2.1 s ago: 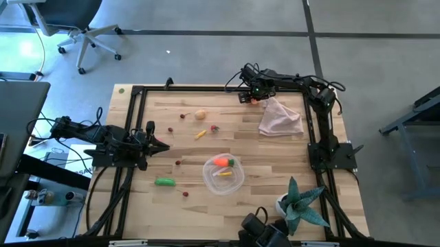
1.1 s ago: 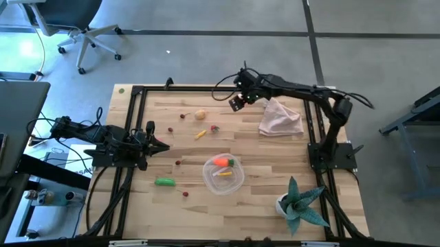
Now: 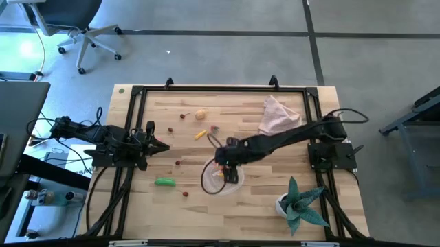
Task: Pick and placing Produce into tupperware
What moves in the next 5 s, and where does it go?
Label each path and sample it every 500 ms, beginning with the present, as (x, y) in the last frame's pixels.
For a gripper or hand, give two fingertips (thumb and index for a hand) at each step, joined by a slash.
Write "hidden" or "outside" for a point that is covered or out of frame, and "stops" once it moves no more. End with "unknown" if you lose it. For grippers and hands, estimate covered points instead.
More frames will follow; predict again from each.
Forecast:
robot's right gripper: (222, 169)/(223, 158) (222, 177)/(222, 166) (222, 178)/(222, 167) (220, 178)/(221, 168) (220, 179)/(221, 167) (218, 178)/(219, 163) (214, 151)/(220, 135) (218, 133)/(226, 119) (223, 131)/(229, 120) (237, 125)/(239, 119) (251, 127)/(253, 122)

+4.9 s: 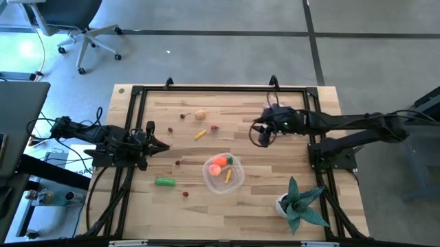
robot's left gripper: (170, 148)/(170, 149) (170, 148)/(170, 149) (170, 148)/(170, 149) (170, 148)/(170, 149) (170, 148)/(170, 149) (170, 148)/(170, 149) (170, 146)/(170, 147) (166, 128)/(166, 129) (173, 117)/(173, 118) (191, 107)/(192, 108) (195, 109)/(196, 109)
robot's right gripper: (250, 127)/(253, 122) (254, 133)/(254, 127) (256, 134)/(256, 128) (259, 134)/(259, 131) (259, 139)/(259, 138) (259, 133)/(259, 131) stops

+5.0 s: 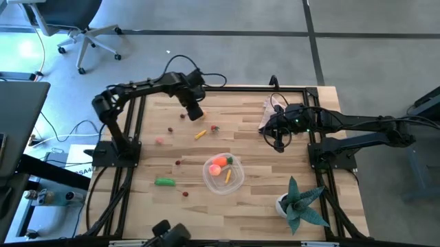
robot's left gripper: (195, 109)/(196, 109) (199, 105)/(200, 108) (197, 102)/(201, 110) (195, 107)/(199, 115) (197, 110)/(200, 117) (199, 111)/(202, 118) stops

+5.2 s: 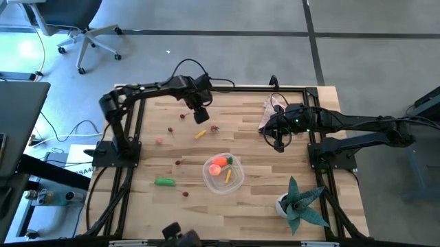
robot's left gripper: (200, 108)/(203, 115) (207, 135)/(207, 144) (217, 155)/(216, 164) (228, 166)/(226, 175) (227, 167)/(225, 176) (227, 167)/(224, 176) (226, 166)/(224, 176) (225, 164)/(223, 173) (217, 144)/(217, 153) (214, 120)/(214, 127) (212, 118)/(210, 124)

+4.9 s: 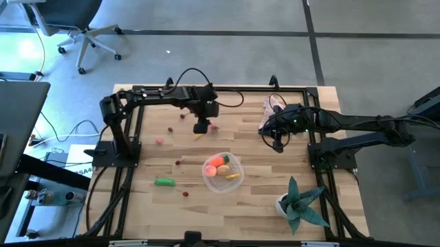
human hand: outside (190, 246)/(186, 239) (192, 246)/(189, 239) (195, 246)/(193, 239) (199, 246)/(197, 243) (196, 246)/(194, 242) (196, 246)/(193, 242) (195, 246)/(192, 242) (194, 246)/(191, 242) outside outside
robot's left gripper: (212, 117)/(211, 124) (215, 118)/(211, 124) (214, 120)/(210, 125) (214, 121)/(209, 127) (214, 129)/(206, 134) (213, 128)/(205, 133) (212, 126)/(206, 132) (214, 124)/(207, 131) (216, 122)/(210, 129) (211, 119)/(211, 128) (208, 119)/(211, 127)

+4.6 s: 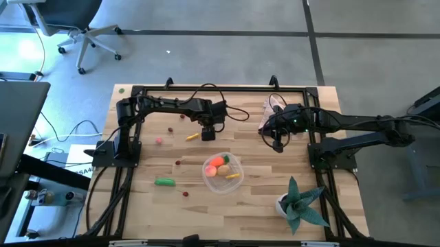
robot's left gripper: (210, 119)/(211, 128) (208, 119)/(211, 128) (207, 119)/(210, 127) (207, 120)/(210, 128) (209, 120)/(212, 128) (210, 121)/(212, 128) (209, 122)/(211, 127) (209, 122)/(211, 127) (210, 119)/(211, 125) (216, 135)/(216, 142) (221, 156)/(219, 163)

